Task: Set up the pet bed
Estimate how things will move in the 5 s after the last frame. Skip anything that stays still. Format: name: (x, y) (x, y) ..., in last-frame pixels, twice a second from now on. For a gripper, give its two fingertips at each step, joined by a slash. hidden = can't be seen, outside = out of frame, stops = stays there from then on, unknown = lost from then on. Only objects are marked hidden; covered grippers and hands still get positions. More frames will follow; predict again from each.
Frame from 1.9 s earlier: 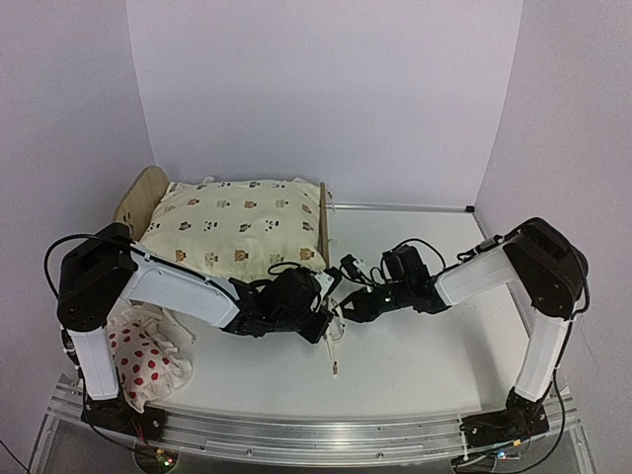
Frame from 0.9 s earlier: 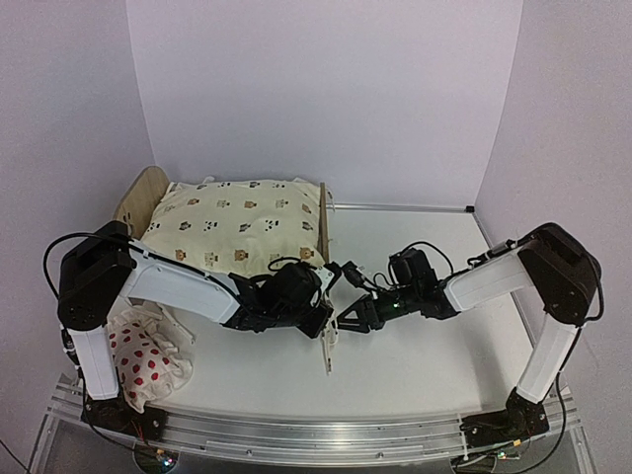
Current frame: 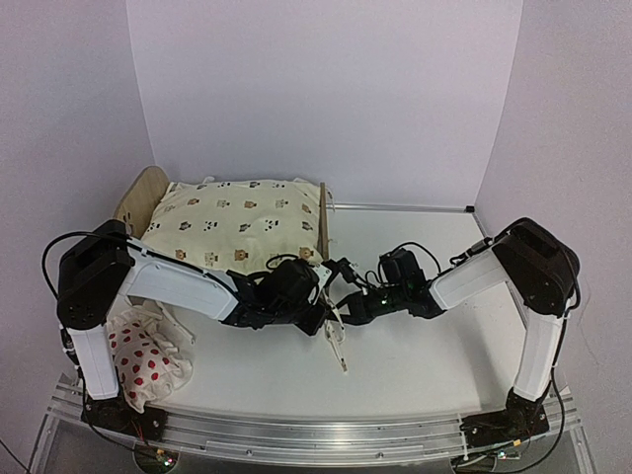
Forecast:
cream bear print mattress: (231, 237) (231, 237) (231, 237) (231, 237) (231, 237) (231, 237) (231, 238) (231, 239) (231, 239) (226, 246) (223, 250)
robot's left gripper: (325, 311)/(325, 311) (313, 304)/(336, 318) (308, 309)/(337, 327) (310, 315)/(338, 329) (321, 326)/(343, 337) (329, 338)/(329, 338) (283, 328)/(284, 328) (277, 334)/(278, 334) (277, 333)/(278, 333) (244, 306)/(249, 307) (185, 302)/(225, 300)
robot's right gripper: (328, 315)/(330, 314) (335, 311)/(335, 311) (333, 299)/(333, 299) (335, 290)/(335, 290) (337, 282)/(337, 282) (341, 279)/(341, 279) (364, 213)/(364, 213) (367, 204)/(367, 204) (380, 222)/(380, 222) (402, 297)/(409, 300) (362, 289)/(377, 293)

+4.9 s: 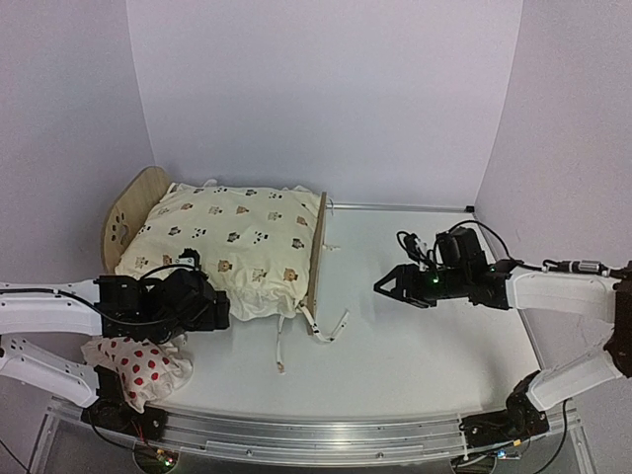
strawberry print pillow: (137, 356) (137, 356) (136, 356) (133, 356) (129, 355) (178, 368) (264, 342) (316, 306) (325, 301) (322, 298) (309, 239)
robot's left gripper: (188, 305)/(228, 303) (165, 260)/(209, 253) (141, 236)/(184, 228) (135, 238)/(178, 232) (140, 243)/(182, 239) (165, 245)/(205, 251) (222, 259)/(251, 287) (284, 267)/(304, 316) (310, 278)/(324, 319) (319, 285)/(321, 290) (316, 235)/(317, 235)
robot's right gripper: (374, 288)/(389, 294) (246, 332)/(260, 323) (187, 370)/(201, 355) (171, 379)/(185, 360) (175, 369)/(175, 369) (219, 367)/(219, 367) (286, 319)/(286, 319) (339, 259)/(339, 259) (341, 262)/(341, 262) (341, 259)/(341, 259) (367, 227)/(403, 211)

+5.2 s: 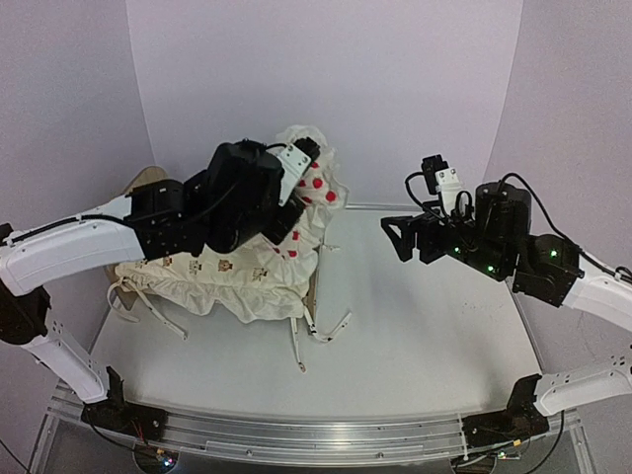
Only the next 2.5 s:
strawberry print pillow: (301, 200) (201, 182) (157, 195) (155, 210) stops
robot's left gripper: (289, 194)/(289, 195) (193, 154)/(193, 155) (152, 177)/(152, 177) (145, 191)/(167, 203) (151, 156)/(191, 168) (121, 205)/(162, 201)
robot's right gripper: (383, 222)/(422, 208) (375, 255)/(413, 236) (368, 278)/(403, 258) (367, 285)/(401, 265) (364, 272)/(401, 254) (407, 249)/(444, 239)

